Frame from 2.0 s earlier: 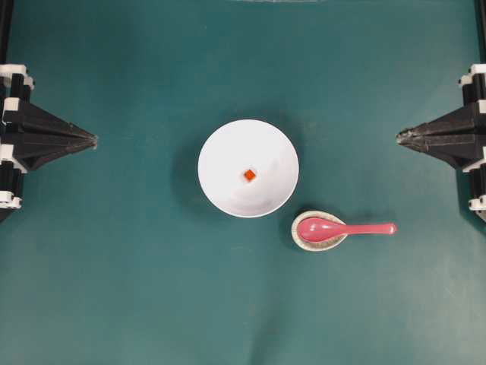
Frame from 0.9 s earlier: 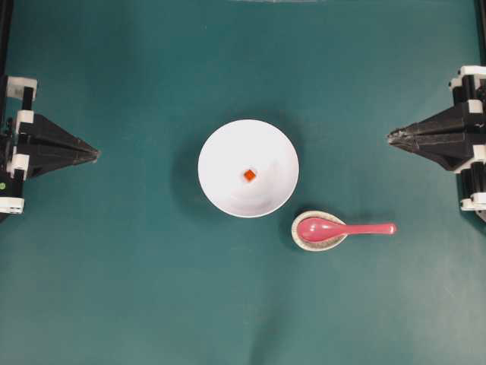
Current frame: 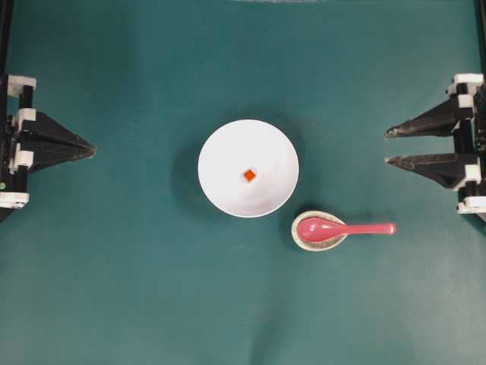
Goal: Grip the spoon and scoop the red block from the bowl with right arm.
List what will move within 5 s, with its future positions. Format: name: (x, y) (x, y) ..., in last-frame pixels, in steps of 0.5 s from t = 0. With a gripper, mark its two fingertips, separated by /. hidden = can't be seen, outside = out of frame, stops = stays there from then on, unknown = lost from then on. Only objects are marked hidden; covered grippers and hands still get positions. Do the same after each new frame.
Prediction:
robot's right gripper: (397, 173)/(393, 122) (397, 190)/(392, 145) (385, 210)/(379, 167) (380, 232)/(375, 191) (377, 241)/(372, 200) (376, 249)/(371, 209) (381, 248)/(376, 208) (384, 249)/(378, 210) (384, 246)/(379, 210) (383, 241)/(380, 213) (383, 241)/(380, 213)

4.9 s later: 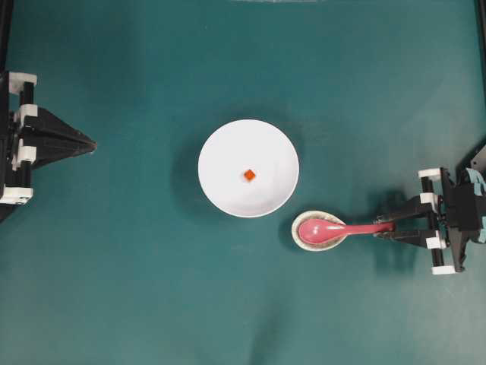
pink spoon: (339, 230) (337, 230) (336, 230) (336, 230) (336, 230) (336, 229) (337, 228) (335, 221) (322, 195) (309, 176) (302, 159)
robot's right gripper: (383, 241)/(380, 213) (382, 244)/(378, 214) (379, 250)/(374, 212) (376, 245)/(373, 208) (375, 244)/(372, 208) (375, 241)/(372, 212) (375, 239)/(373, 212) (376, 235)/(374, 207) (362, 211)/(362, 182) (351, 186)/(352, 157) (345, 168)/(344, 137)

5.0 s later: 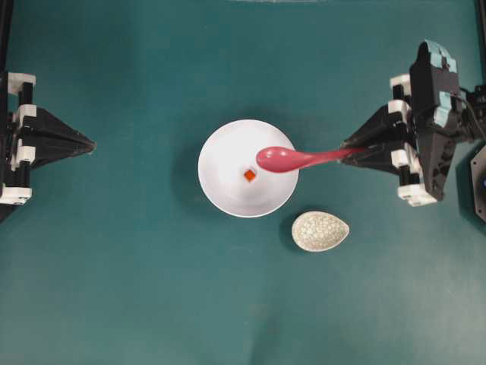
pink spoon: (301, 158) (290, 158) (272, 172) (268, 167) (271, 165) (274, 170) (268, 173) (257, 172) (244, 167) (232, 162) (230, 163)
small red block: (250, 175) (250, 175) hidden hidden (250, 175) (250, 175) (246, 173) (237, 169) (225, 165) (213, 161) (210, 160)
robot's right gripper: (345, 167)/(344, 136) (333, 158)/(332, 127) (308, 166)/(306, 136) (296, 156)/(295, 128) (296, 154)/(297, 125) (294, 161)/(294, 133) (287, 167)/(288, 140) (274, 165)/(275, 138) (262, 156)/(263, 129) (252, 156)/(254, 129) (248, 157)/(251, 130)

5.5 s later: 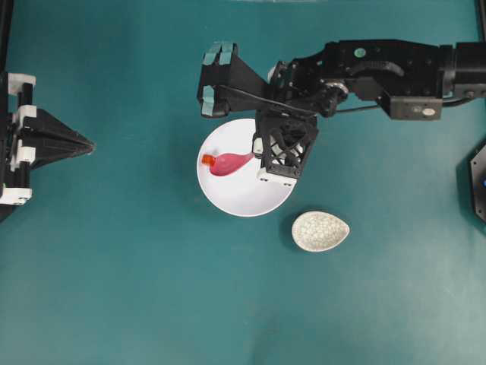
pink spoon: (230, 163) (231, 163) (231, 163) (232, 161) (235, 157) (232, 154) (242, 159) (252, 164) (259, 166) (258, 162) (260, 154)
small red block: (208, 160) (209, 159) (210, 158) (211, 156) (209, 151) (214, 153) (222, 158) (230, 163) (237, 164) (233, 160) (234, 152)
robot's right gripper: (253, 159)/(257, 132) (253, 162)/(256, 134) (255, 160)/(258, 132) (257, 161)/(261, 133) (263, 158)/(267, 131) (261, 157)/(265, 130) (267, 162)/(271, 135) (283, 171)/(286, 143) (292, 174)/(294, 145) (290, 171)/(292, 141) (287, 169)/(289, 139)

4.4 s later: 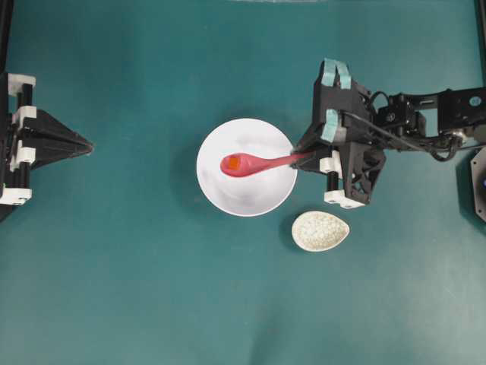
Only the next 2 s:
pink spoon: (258, 163) (259, 155) (261, 147) (262, 139) (267, 136)
small red block: (233, 162) (234, 154) (235, 145) (235, 137) (239, 135)
robot's right gripper: (291, 172)/(293, 143) (287, 169)/(289, 139) (289, 160)/(291, 129) (302, 148)/(304, 116) (309, 145)/(311, 112)

